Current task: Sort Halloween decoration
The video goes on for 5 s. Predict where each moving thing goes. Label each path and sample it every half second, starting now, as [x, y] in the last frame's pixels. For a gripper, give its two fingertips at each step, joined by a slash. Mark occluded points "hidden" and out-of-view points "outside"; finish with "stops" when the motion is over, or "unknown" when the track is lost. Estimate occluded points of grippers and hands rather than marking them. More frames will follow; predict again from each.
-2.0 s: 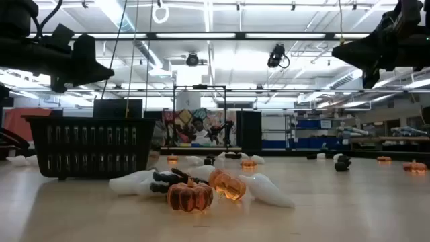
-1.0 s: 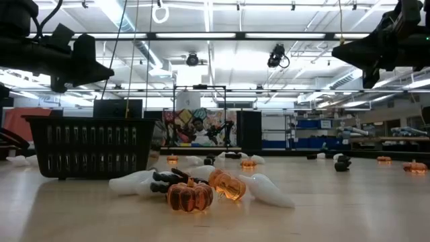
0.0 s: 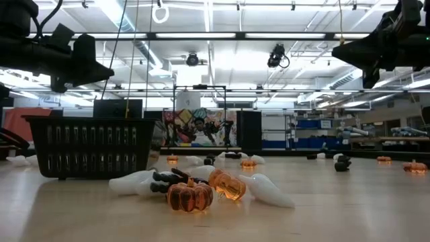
robot's left gripper: [109, 77]/[113, 73] [109, 76]/[113, 72] [108, 69]/[112, 65] [109, 69]/[113, 64] [117, 36]/[115, 28] [120, 32]/[119, 25] [133, 36]/[134, 31] [138, 40]/[139, 34] [138, 25]/[136, 12] [132, 29]/[131, 19] [134, 27]/[132, 18]
robot's right gripper: [332, 53]/[331, 55] [332, 53]/[331, 55] [332, 53]/[331, 55] [334, 37]/[333, 40] [335, 34]/[335, 37] [329, 30]/[329, 30] [298, 22]/[298, 23] [270, 30]/[270, 32] [267, 57]/[270, 62] [333, 109]/[323, 112] [351, 151]/[337, 149]

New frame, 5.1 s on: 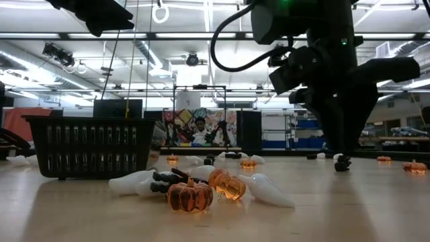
robot's left gripper: [134, 27]/[132, 18] [133, 30]/[131, 21] [133, 30]/[131, 21] [133, 30]/[131, 22] [133, 28]/[131, 20] [133, 29]/[131, 20] [137, 18]/[135, 9] stops
robot's right gripper: [349, 151]/[337, 149] [350, 156]/[333, 153] [354, 162]/[337, 159] [352, 169]/[346, 167] [320, 112]/[318, 112] [335, 10]/[333, 14] outside outside outside outside outside

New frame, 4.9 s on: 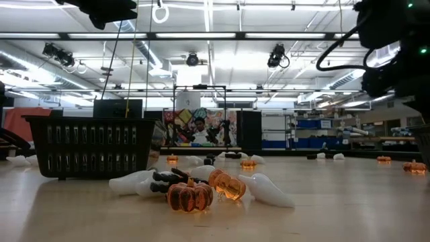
robot's left gripper: [137, 17]/[136, 7] [145, 27]/[144, 19] [152, 53]/[155, 50] [149, 57]/[153, 56] [149, 57]/[152, 56] [149, 58]/[152, 56] [151, 56]/[154, 53] [145, 77]/[147, 73] [141, 95]/[143, 92] [152, 105]/[154, 102] [174, 102]/[174, 96]
robot's right gripper: outside outside outside outside [415, 137]/[416, 137] outside outside [428, 98]/[427, 102] [380, 124]/[378, 125] [323, 116]/[324, 118] [322, 116]/[323, 117]

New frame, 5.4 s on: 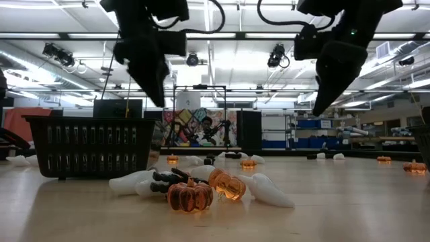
robot's left gripper: [165, 108]/[161, 107] [168, 149]/[166, 149] [179, 153]/[177, 154] [176, 160]/[173, 163] [185, 134]/[185, 134] [173, 126]/[173, 128] [171, 137]/[174, 139] [167, 154]/[170, 158] [164, 156]/[165, 158] [164, 156]/[166, 158] [173, 148]/[176, 152]
robot's right gripper: [315, 114]/[315, 115] [317, 113]/[316, 114] [314, 111]/[314, 113] [314, 110]/[313, 112] [315, 110]/[314, 112] [311, 107]/[310, 111] [309, 106]/[308, 109] [306, 104]/[305, 108] stops

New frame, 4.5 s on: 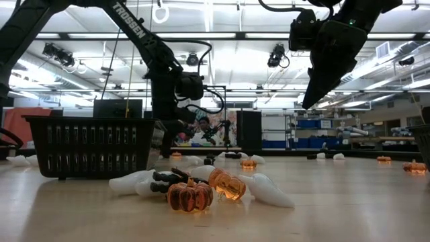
orange translucent pumpkin: [176, 155] [176, 155] [176, 155] [176, 155] [177, 155] [178, 154] [182, 155] [183, 155] [181, 155] [185, 154] [191, 153]
robot's left gripper: [164, 156]/[166, 158] [173, 148]/[176, 152] [177, 150]/[180, 152] [175, 157]/[178, 158] [176, 157]/[176, 158] [177, 148]/[177, 149] [184, 142]/[184, 142] [186, 151]/[192, 153] [178, 158]/[183, 160] [175, 160]/[179, 161] [176, 162]/[176, 162]
robot's right gripper: [305, 104]/[304, 108] [304, 103]/[303, 107] [303, 102]/[303, 106] [304, 101]/[303, 105] [304, 101]/[303, 105] [303, 101]/[302, 105] [302, 101]/[301, 105] [296, 98]/[296, 103] stops

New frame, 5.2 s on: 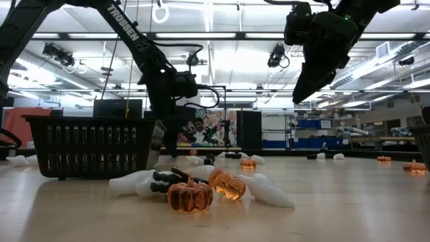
white ghost figurine: [257, 159] [257, 159] [257, 159] [257, 159] [257, 159] [257, 159] [257, 159] [256, 159] [224, 110] [179, 48] [143, 51]
robot's left gripper: [172, 157]/[172, 157] [190, 139]/[193, 140] [197, 143]/[204, 143] [187, 133]/[190, 133] [170, 70]/[172, 65] [152, 70]/[153, 66] [153, 69]/[153, 66] [153, 69]/[154, 66] [134, 65]/[133, 62] [115, 53]/[111, 50] [117, 55]/[113, 53]
robot's right gripper: [294, 97]/[295, 102] [291, 94]/[291, 99] [283, 88]/[284, 94] [247, 103]/[250, 108] [238, 121]/[240, 121] [252, 150]/[256, 147] [255, 165]/[259, 162] [256, 164]/[256, 164] [227, 116]/[228, 116] [180, 49]/[182, 52] [145, 53]/[147, 57]

